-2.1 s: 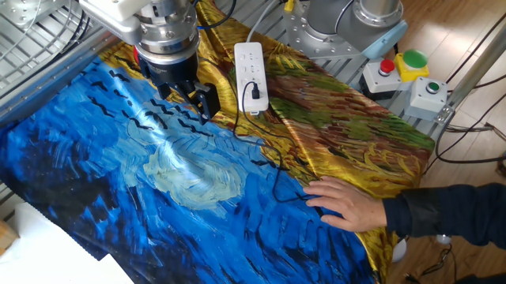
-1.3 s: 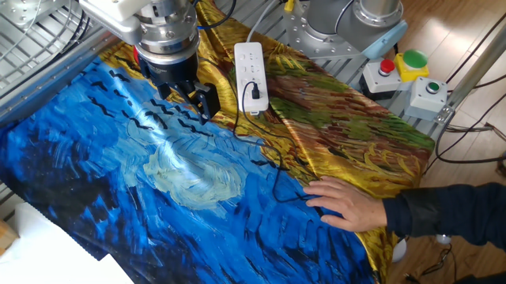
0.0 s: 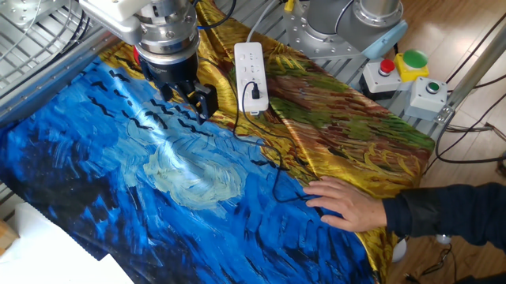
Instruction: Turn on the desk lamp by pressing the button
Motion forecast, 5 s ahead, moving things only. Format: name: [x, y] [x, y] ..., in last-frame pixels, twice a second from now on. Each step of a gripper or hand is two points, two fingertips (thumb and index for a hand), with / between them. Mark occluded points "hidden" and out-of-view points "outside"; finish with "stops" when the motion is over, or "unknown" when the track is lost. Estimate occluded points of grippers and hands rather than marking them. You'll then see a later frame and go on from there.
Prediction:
handwritten paper sheet: [103, 274] [103, 274] [103, 274] [103, 274] [103, 274] [103, 274] [103, 274] [100, 272] [112, 265] [167, 240] [178, 236]
human hand: [321, 219]/[306, 203] [321, 219]/[306, 203] [321, 219]/[306, 203] [321, 219]/[305, 200] [302, 245]/[283, 223] outside outside outside outside [214, 203]/[208, 191] [217, 194]/[211, 183]
gripper: [188, 111]/[187, 111] [186, 112]/[186, 112] [174, 104]/[173, 103] [161, 95]/[160, 95] [157, 94]/[156, 94] [165, 93]/[165, 92] [161, 87]/[160, 87] [145, 83]/[144, 83] [123, 72]/[122, 72] [121, 61]/[120, 61] [104, 39]/[103, 39]

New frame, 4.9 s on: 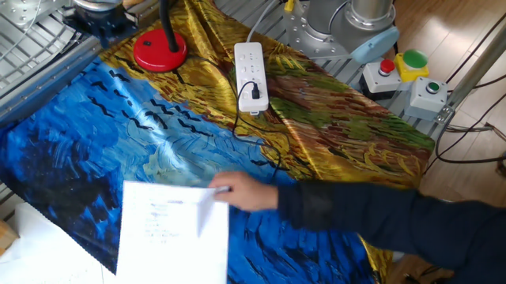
red desk lamp: [161, 38] [161, 38] [161, 38] [161, 38] [161, 38] [161, 38] [162, 39] [166, 41] [168, 43] [170, 45] [171, 47]
handwritten paper sheet: [174, 237] [184, 233] [153, 229] [141, 255] stops
black power cord: [263, 142] [263, 142] [263, 142] [263, 142] [263, 142] [256, 134] [256, 146] [258, 154] [252, 164] [257, 172] [262, 171]
human hand: [215, 196]/[210, 186] [220, 186]/[214, 175] [202, 192]/[200, 177] [198, 222]/[188, 207] [253, 205]/[246, 192] [283, 189]/[273, 178] [296, 228]/[286, 226] [311, 236]/[303, 237] [291, 261]/[281, 264] [305, 272]/[298, 275] [292, 245]/[288, 235]
gripper: [108, 43]/[107, 43] [91, 34]/[90, 34] [90, 43]/[89, 43] [102, 45]/[102, 45] [114, 37]/[113, 37] [119, 25]/[118, 25] [121, 26]/[120, 26] [115, 34]/[114, 34] [109, 17]/[109, 17] outside outside

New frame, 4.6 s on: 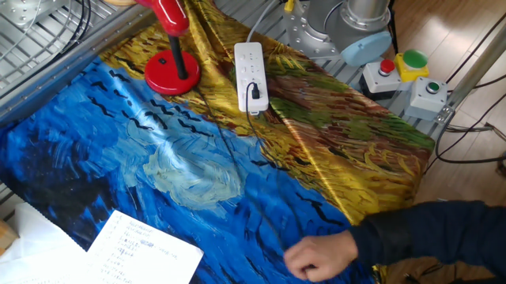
red desk lamp: [170, 46] [171, 47] [172, 48] [173, 50] [178, 55] [182, 62] [192, 80] [203, 95] [211, 107] [221, 120] [226, 127]
black power cord: [258, 174] [263, 170] [269, 167] [270, 167] [274, 170] [281, 174] [292, 183] [300, 192] [305, 196] [313, 199] [318, 201]
human hand: [308, 274]/[301, 277] [289, 238]/[285, 224] [270, 203]/[269, 172] [280, 214]/[270, 206] [293, 229]/[281, 226] [307, 241]/[294, 240] [328, 262]/[314, 261] [348, 276]/[333, 276] [360, 281]/[346, 282] [378, 282]/[363, 282] [385, 282]/[371, 282]
gripper: outside outside [109, 13]/[108, 13] [113, 28]/[112, 28] [119, 39]/[118, 39] [129, 50]/[129, 50] [145, 60]/[145, 60] [157, 57]/[156, 57] [173, 59]/[173, 59] [191, 69]/[191, 69] [190, 75]/[189, 75]

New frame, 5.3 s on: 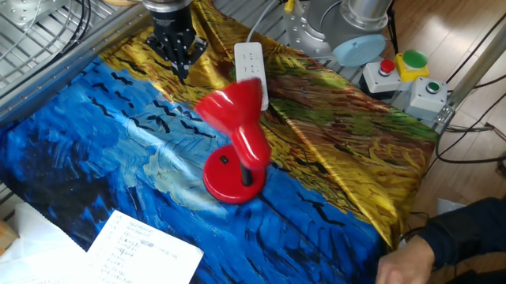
red desk lamp: [234, 139] [240, 145] [253, 157] [261, 165] stops
human hand: [392, 282]/[379, 282] [350, 282]/[331, 274] [333, 268]/[327, 258] [323, 261]/[324, 249] stops
gripper: [186, 76]/[186, 76] [190, 82]/[189, 82] [187, 90]/[187, 90] [188, 108]/[187, 108] [205, 130]/[205, 130] [220, 142]/[220, 142] [228, 151]/[228, 151] [226, 147]/[225, 146] [231, 145]/[231, 144] [236, 161]/[235, 161] [237, 175]/[237, 175]

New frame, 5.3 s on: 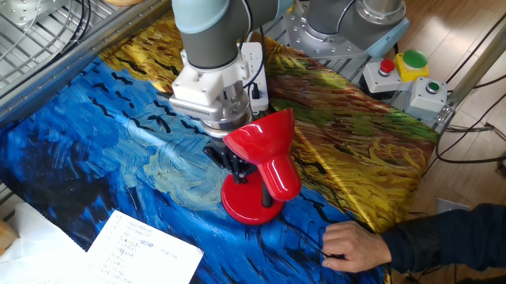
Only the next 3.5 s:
gripper: [240, 180]/[239, 180] [243, 182]/[242, 182] [243, 181]/[242, 181] [243, 181]/[242, 180] [242, 180]/[241, 180] [241, 176]/[241, 176] [232, 156]/[232, 155] [203, 124]/[203, 124]

